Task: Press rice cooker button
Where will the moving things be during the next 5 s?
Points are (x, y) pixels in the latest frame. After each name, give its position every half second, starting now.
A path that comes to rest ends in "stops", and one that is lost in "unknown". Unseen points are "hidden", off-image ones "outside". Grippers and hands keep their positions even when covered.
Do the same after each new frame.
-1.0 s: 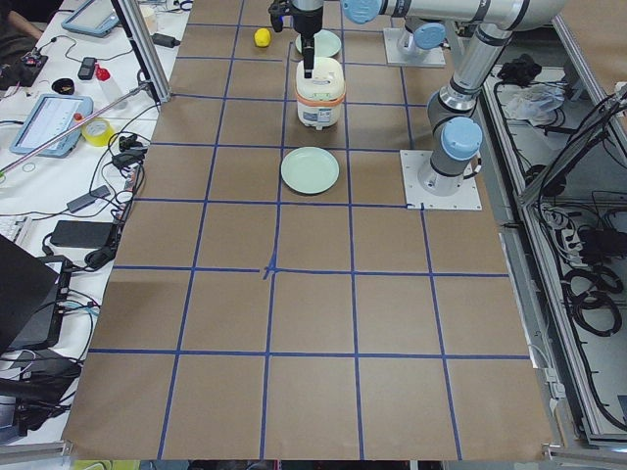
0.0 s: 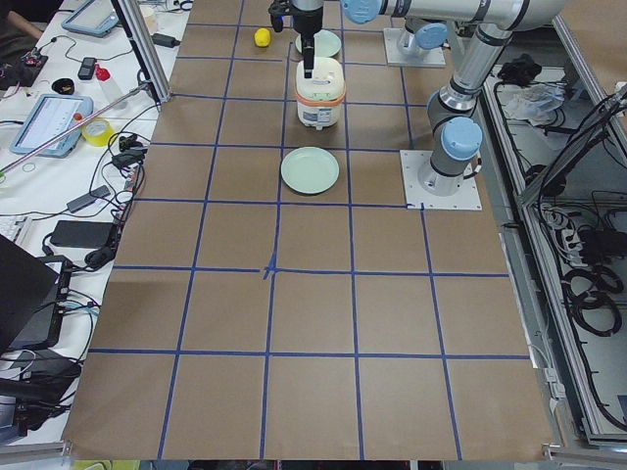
white rice cooker lid: (320, 76) (320, 76) (320, 76) (320, 76) (320, 76) (320, 76) (320, 76) (321, 71) (322, 66) stops

